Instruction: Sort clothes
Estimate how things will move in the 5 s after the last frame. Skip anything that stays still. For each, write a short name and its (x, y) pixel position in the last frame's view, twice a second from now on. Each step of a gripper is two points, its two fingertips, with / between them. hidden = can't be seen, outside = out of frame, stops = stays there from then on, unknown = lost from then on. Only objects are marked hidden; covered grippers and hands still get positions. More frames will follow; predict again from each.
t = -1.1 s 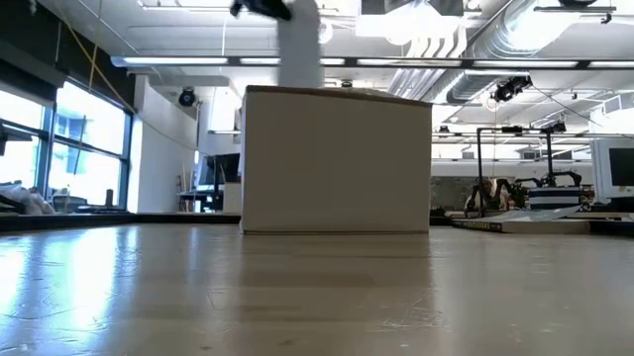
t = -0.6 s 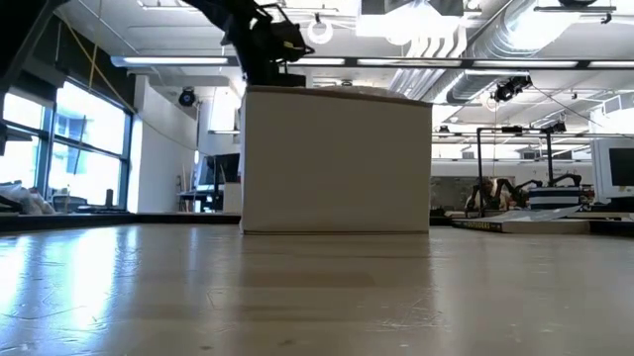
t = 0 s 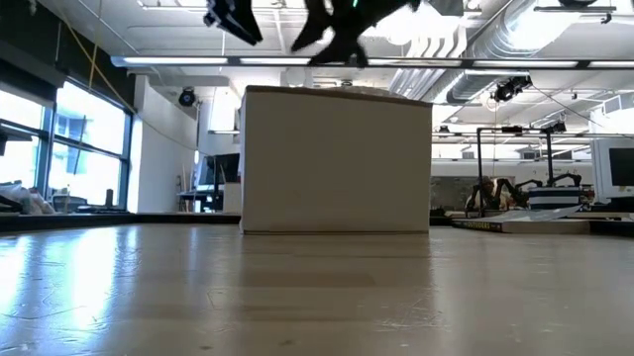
robot's left gripper: (256, 45)/(261, 43) (244, 37)/(248, 33) (228, 18)/(232, 12) outside (193, 28)/(191, 16) (183, 57)/(180, 45) (166, 78)/(162, 68) (170, 92)/(167, 82) stops
robot's right gripper: (293, 45)/(308, 59) (297, 163)/(312, 172) (314, 56)/(327, 70) outside (467, 12)/(453, 41) (502, 64)/(483, 92) (497, 80)/(482, 105) (490, 104)/(481, 127) (489, 107)/(481, 130) (495, 84)/(484, 109) (498, 77)/(485, 103)

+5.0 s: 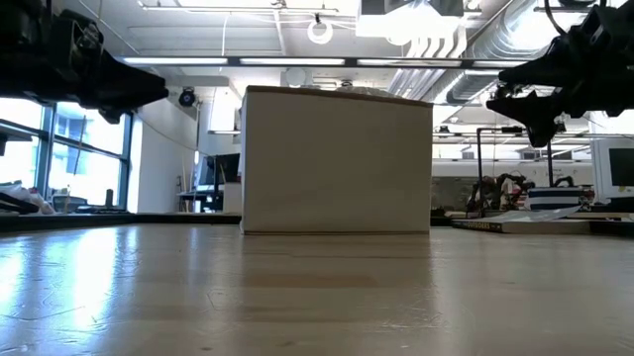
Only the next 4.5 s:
robot's left gripper: (169, 92)/(166, 84) (167, 89)/(163, 81) (168, 89)/(164, 81) (168, 89)/(164, 81) (165, 86)/(160, 77) (159, 80)/(151, 70) stops

